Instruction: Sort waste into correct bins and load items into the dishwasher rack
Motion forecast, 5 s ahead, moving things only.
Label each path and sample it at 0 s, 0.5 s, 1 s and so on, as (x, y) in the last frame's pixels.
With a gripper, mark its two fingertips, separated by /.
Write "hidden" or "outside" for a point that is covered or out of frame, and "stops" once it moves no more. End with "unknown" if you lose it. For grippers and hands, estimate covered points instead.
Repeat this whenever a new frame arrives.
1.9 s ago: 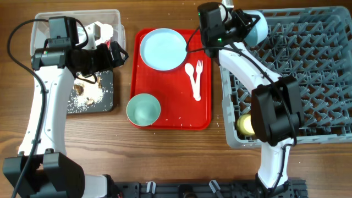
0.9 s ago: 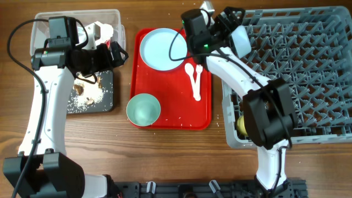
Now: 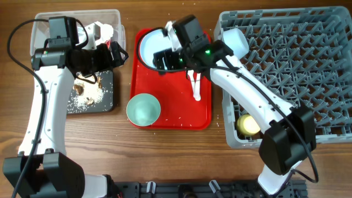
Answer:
green bowl: (144, 109) (144, 109) hidden hidden hidden hidden (258, 67) (247, 78) (241, 84) stops
robot's right gripper: (154, 65)/(178, 57) (156, 102)/(165, 102) (162, 101)/(162, 101) (237, 56)/(237, 56) (276, 64)/(276, 64) (272, 60)/(272, 60) (265, 67)/(265, 67) (235, 81)/(248, 71) (178, 51)/(205, 40) (176, 43)/(194, 47) (178, 59)/(188, 64)

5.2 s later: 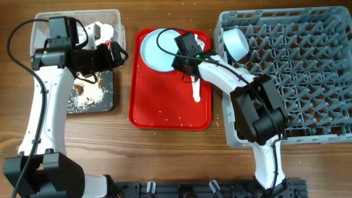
light blue plate: (164, 50) (178, 57) (254, 26) (260, 31) (265, 36) (270, 37) stops
robot's right gripper: (180, 63)/(183, 65) (186, 63)/(186, 63) (296, 20)/(296, 20) (302, 27)/(302, 27) (282, 32)/(304, 26) (244, 16)/(270, 7) (178, 62)/(191, 62) (192, 74)/(199, 74) (193, 77)/(201, 78) (200, 74)/(208, 75) (199, 78)/(205, 79)

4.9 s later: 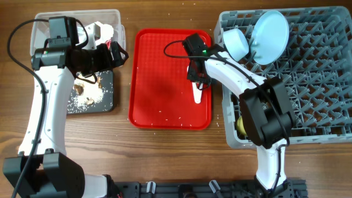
white plastic fork: (200, 82) (199, 82) (209, 51) (257, 79) (271, 96) (268, 100) stops
white plastic spoon: (193, 84) (193, 84) (193, 84) (193, 84) (193, 84) (193, 84) (193, 84) (191, 84) (205, 88) (231, 95) (257, 103)
robot's right gripper: (199, 78)/(205, 79) (200, 79)/(202, 79) (208, 38)/(210, 38) (277, 77)/(279, 77) (257, 83)/(278, 78) (193, 44)/(209, 31) (182, 64)/(196, 64) (187, 72)/(194, 72) (189, 73)/(190, 73) (268, 51)/(269, 50) (267, 82)/(281, 78)

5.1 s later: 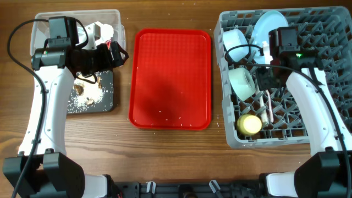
robot's left gripper: (104, 64)/(127, 56) (104, 64)/(127, 56) (104, 64)/(127, 56) (104, 64)/(127, 56) (104, 64)/(127, 56) (104, 64)/(127, 56) (104, 64)/(127, 56) (101, 45)/(129, 46) (95, 91)/(124, 93) (96, 104)/(124, 106) (96, 104)/(124, 106)
robot's right gripper: (264, 81)/(283, 77) (256, 58)/(291, 48) (258, 65)/(295, 54) (258, 74)/(297, 65) (244, 103)/(274, 98) stops

